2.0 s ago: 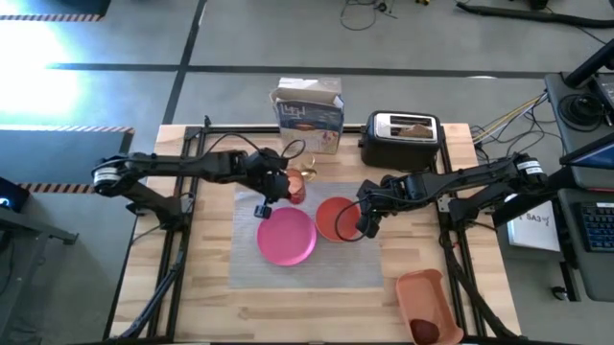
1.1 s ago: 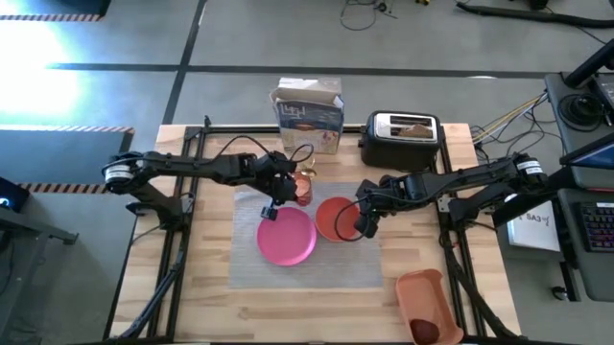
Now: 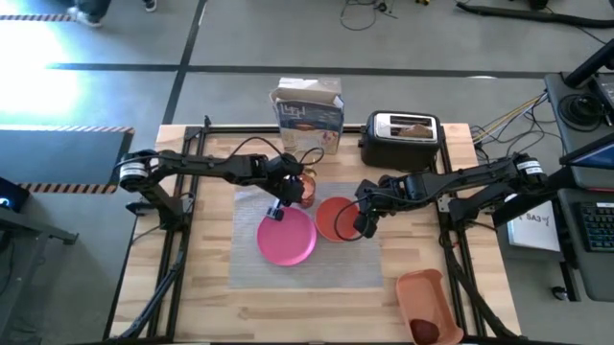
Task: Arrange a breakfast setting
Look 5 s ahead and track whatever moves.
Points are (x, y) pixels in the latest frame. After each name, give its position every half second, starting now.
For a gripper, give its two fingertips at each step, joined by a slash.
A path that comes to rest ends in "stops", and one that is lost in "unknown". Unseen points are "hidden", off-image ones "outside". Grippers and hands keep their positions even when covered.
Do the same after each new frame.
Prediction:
robot's left gripper: (302, 201)/(302, 201) (302, 201)/(301, 203) (306, 197)/(304, 202) (286, 193)/(285, 199) (274, 174)/(275, 180) (274, 171)/(276, 176) (272, 166)/(275, 172) (276, 161)/(278, 166) (276, 162)/(278, 167) (268, 160)/(271, 165) (258, 159)/(261, 163)
robot's right gripper: (358, 213)/(362, 206) (358, 213)/(362, 206) (357, 213)/(361, 206) (357, 213)/(361, 206) (356, 213)/(360, 206) (350, 211)/(354, 204) (332, 194)/(337, 187) (346, 178)/(354, 169) (344, 143)/(353, 132) (347, 130)/(356, 118) (345, 128)/(355, 118)

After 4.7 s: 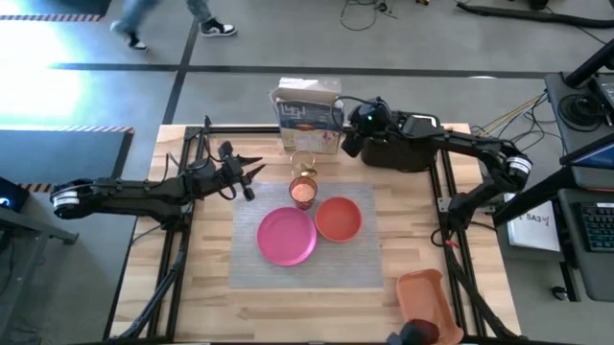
robot's left gripper: (263, 159)/(266, 164) (258, 158)/(260, 163) (256, 155)/(258, 160) (253, 152)/(256, 156) (253, 152)/(256, 156) (253, 152)/(256, 157) (252, 152)/(255, 157) (252, 152)/(255, 157) (252, 151)/(255, 156) stops
robot's right gripper: (344, 129)/(352, 118) (348, 130)/(359, 121) (350, 136)/(361, 125) (337, 149)/(345, 136) (336, 152)/(345, 134) (334, 151)/(345, 135) (333, 153)/(344, 138) (340, 137)/(349, 120) (340, 128)/(346, 109) (329, 129)/(334, 111) (328, 129)/(333, 112)

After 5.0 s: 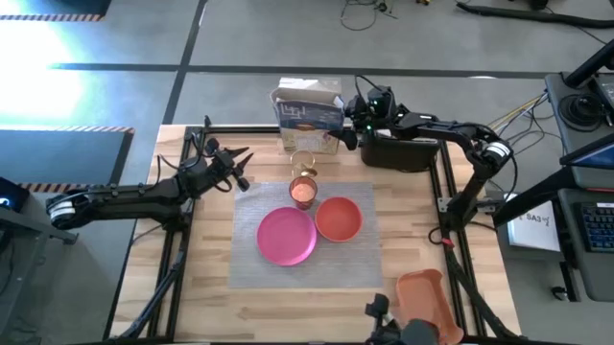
blue cereal box: (309, 119) (308, 120) (309, 120) (308, 116) (302, 112) (297, 108) (295, 106) (294, 106) (294, 106) (296, 110) (297, 109)
robot's left gripper: (250, 148)/(253, 152) (250, 148)/(253, 152) (238, 138)/(243, 141) (233, 134)/(239, 138) (238, 136)/(244, 140) (250, 135)/(255, 141) (261, 130)/(267, 139) (265, 129)/(271, 142) (266, 128)/(272, 142) (263, 125)/(270, 139) (272, 126)/(277, 140)
robot's right gripper: (328, 129)/(333, 112) (326, 132)/(331, 116) (325, 130)/(330, 116) (328, 121)/(329, 119) (322, 115)/(322, 115) (319, 107)/(319, 107) (323, 108)/(323, 108) (320, 110)/(320, 109) (319, 115)/(319, 115) (324, 116)/(324, 116) (323, 120)/(323, 120)

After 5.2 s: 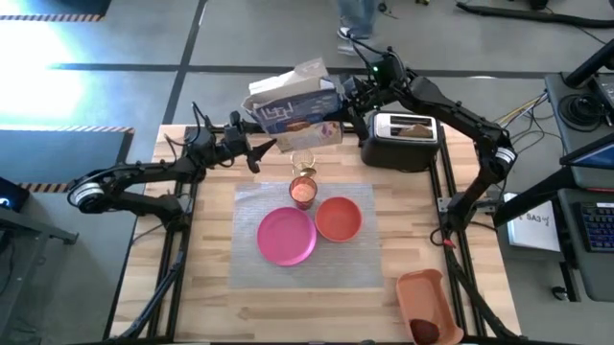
blue cereal box: (297, 108) (297, 109) (297, 111) (298, 114) (300, 115) (302, 117) (303, 120) (304, 125) (302, 129) (298, 130) (292, 122)
robot's left gripper: (272, 126)/(277, 141) (270, 123)/(276, 137) (274, 124)/(279, 139) (272, 121)/(279, 135) (272, 119)/(280, 136) (274, 121)/(282, 138) (276, 124)/(281, 143) (273, 131)/(276, 151) (277, 147)/(274, 167) (276, 139)/(276, 159) (272, 127)/(276, 146)
robot's right gripper: (323, 121)/(323, 121) (322, 122)/(322, 122) (324, 127)/(324, 127) (325, 128)/(325, 128) (326, 130)/(326, 130) (326, 131)/(326, 131) (330, 133)/(330, 133) (336, 131)/(336, 131) (334, 131)/(334, 131) (328, 129)/(328, 129) (321, 123)/(321, 123)

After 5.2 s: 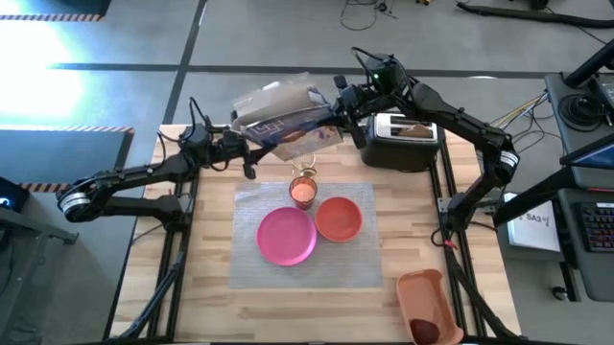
blue cereal box: (290, 119) (292, 115) (293, 121) (293, 130) (284, 154) (283, 184) (290, 211) (287, 221) (282, 228) (288, 229) (297, 228)
robot's left gripper: (273, 129)/(276, 142) (276, 133)/(277, 138) (280, 128)/(281, 133) (262, 134)/(263, 139) (248, 145)/(248, 149) (255, 182)/(254, 186) (270, 204)/(270, 206) (266, 210)/(267, 211) (266, 214)/(268, 215) (273, 212)/(275, 213) (288, 206)/(290, 205)
robot's right gripper: (321, 123)/(321, 123) (324, 122)/(324, 122) (341, 127)/(340, 118) (354, 115)/(357, 103) (357, 116)/(361, 105) stops

